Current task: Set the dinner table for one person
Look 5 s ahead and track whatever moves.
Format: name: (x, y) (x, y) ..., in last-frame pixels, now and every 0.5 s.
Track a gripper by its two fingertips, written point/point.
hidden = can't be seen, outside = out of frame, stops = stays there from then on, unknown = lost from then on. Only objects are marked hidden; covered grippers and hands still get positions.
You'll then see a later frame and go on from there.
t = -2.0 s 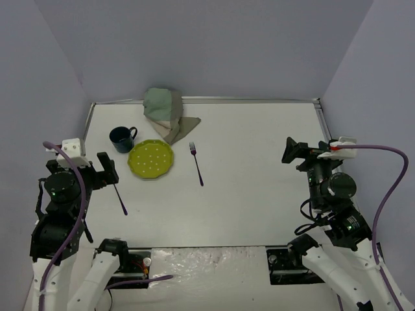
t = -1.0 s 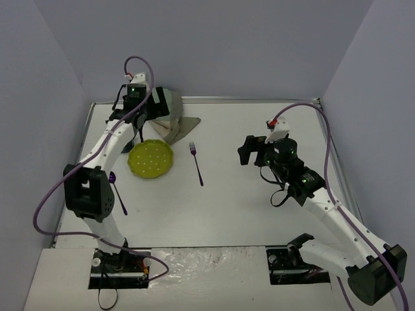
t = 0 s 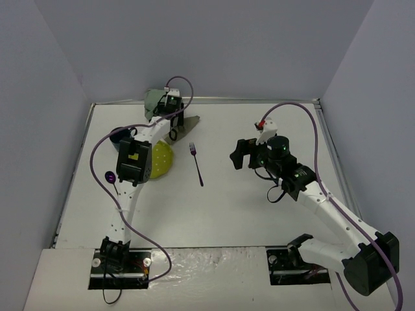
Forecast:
green and beige cloth placemat: (167, 115) (188, 110) (246, 116) (250, 167) (251, 174) stops
robot's left gripper: (166, 121)/(177, 122) (186, 112)/(187, 112) (246, 122)/(250, 123) (214, 158)/(231, 162) (214, 165)/(231, 168) (212, 181)/(229, 182) (211, 183)/(228, 183) (211, 183)/(228, 183) (212, 187)/(229, 186) (220, 189)/(236, 187) (227, 199)/(241, 192)
robot's right gripper: (230, 155)/(252, 150) (235, 152)/(258, 147) (258, 147)/(284, 150) (267, 157)/(291, 165) (267, 163)/(286, 171) (263, 166)/(281, 177) (265, 168)/(278, 178) (270, 167)/(275, 171) (273, 164)/(274, 165) (273, 159)/(274, 159) (272, 155)/(273, 155)

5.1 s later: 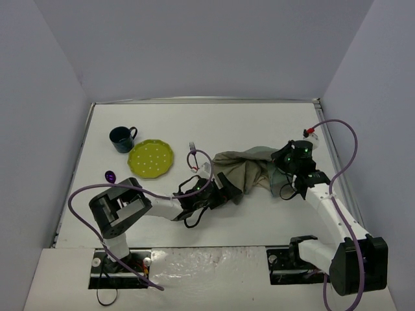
green and beige cloth placemat: (252, 171) (252, 171) (252, 171) (255, 170) (260, 158) (251, 136) (246, 143) (250, 139) (280, 111) (259, 136) (245, 151)
robot's left gripper: (227, 198)/(241, 191) (231, 196)/(243, 188) (234, 195)/(237, 192) (234, 188)/(235, 188) (210, 145)/(211, 145) (178, 101)/(179, 101) (155, 88)/(156, 89) (165, 67)/(166, 68) (196, 52)/(197, 52) (191, 123)/(192, 124) (180, 112)/(181, 112)
robot's right gripper: (273, 154)/(274, 155) (273, 154)/(274, 154) (274, 153)/(275, 154) (275, 152)/(276, 152) (296, 116)/(297, 117) (333, 102)/(334, 103) (332, 137)/(333, 138) (312, 135)/(313, 136) (347, 108)/(348, 109) (298, 165)/(299, 166) (288, 168)/(289, 168)

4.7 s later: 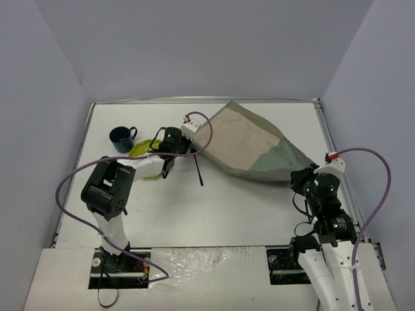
green and beige cloth placemat: (248, 146) (243, 153) (240, 158) (241, 158) (248, 155) (257, 145) (262, 139) (259, 150) (255, 151) stops
robot's left gripper: (186, 141)/(187, 141) (180, 110)/(181, 110) (187, 123)/(188, 124) (205, 115)/(206, 115) (218, 127)/(219, 128) (225, 114)/(226, 114) (208, 108)/(210, 109) (183, 141)/(194, 145) (173, 110)/(195, 113) (191, 122)/(212, 124) (210, 133)/(227, 136)
robot's right gripper: (293, 172)/(294, 172) (288, 168)/(289, 168) (279, 182)/(280, 183) (278, 180)/(279, 181) (278, 181)/(279, 182) (299, 162)/(300, 163) (306, 152)/(307, 153) (290, 179)/(298, 188) (284, 158)/(302, 170) (282, 143)/(299, 152) (289, 149)/(305, 159)

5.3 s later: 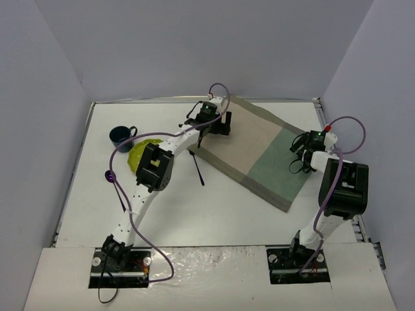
robot's left gripper: (212, 129)/(229, 132) (209, 129)/(226, 132) (204, 132)/(220, 135) (202, 140)/(211, 142) (201, 137)/(213, 138) (198, 130)/(212, 131) (170, 144)/(189, 141) (123, 172)/(142, 158) (153, 155)/(167, 148) (193, 158)/(199, 157) (192, 162)/(194, 162)
robot's right gripper: (296, 152)/(310, 164) (295, 139)/(309, 152) (280, 130)/(288, 139) (288, 133)/(295, 142) (297, 133)/(306, 143) (279, 125)/(291, 132) (251, 162)/(263, 167) (242, 163)/(260, 167) (239, 170)/(251, 174) stops

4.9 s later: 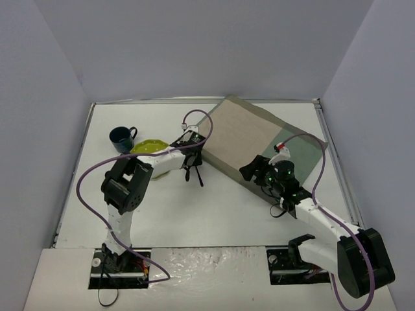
purple fork: (195, 165) (182, 176) stops
robot's left gripper: (191, 162)/(196, 161) (183, 172)/(184, 172) (190, 159)/(196, 159) (213, 157)/(213, 157) (207, 155)/(208, 155) (204, 153)/(209, 152) (179, 127)/(201, 125) (132, 183)/(153, 173) (126, 183)/(143, 170) (134, 178)/(142, 170) (136, 173)/(139, 169)
robot's right gripper: (241, 169)/(254, 172) (241, 169)/(255, 172) (240, 172)/(250, 175) (243, 178)/(244, 178) (256, 186)/(257, 187) (263, 189)/(266, 190) (262, 162)/(273, 166) (258, 158)/(280, 162) (255, 154)/(275, 157) (251, 158)/(272, 160) (250, 160)/(269, 162)

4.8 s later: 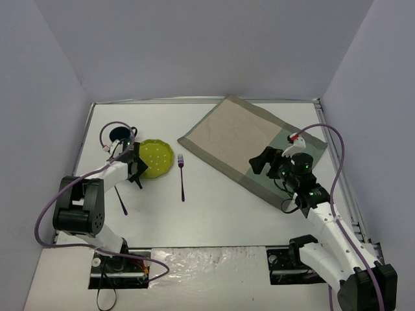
green polka-dot plate: (151, 159) (153, 162) (153, 167) (152, 173) (152, 171) (155, 168) (164, 172) (199, 153) (238, 135) (253, 140) (250, 141)
robot's left gripper: (136, 175)/(142, 170) (137, 170)/(138, 169) (132, 175)/(133, 174) (132, 181)/(133, 180) (133, 181)/(134, 179) (135, 179)/(136, 178) (139, 179)/(140, 178) (126, 161)/(144, 148) (117, 166)/(140, 157) (112, 168)/(136, 161) (112, 168)/(136, 161)
robot's right gripper: (250, 160)/(269, 162) (242, 162)/(261, 163) (200, 172)/(217, 174) (173, 173)/(188, 176) (165, 176)/(179, 181) (166, 173)/(174, 177) (176, 172)/(179, 173) (208, 161)/(210, 163) (258, 140)/(260, 143) (266, 147)/(267, 150) (264, 146)/(265, 149)

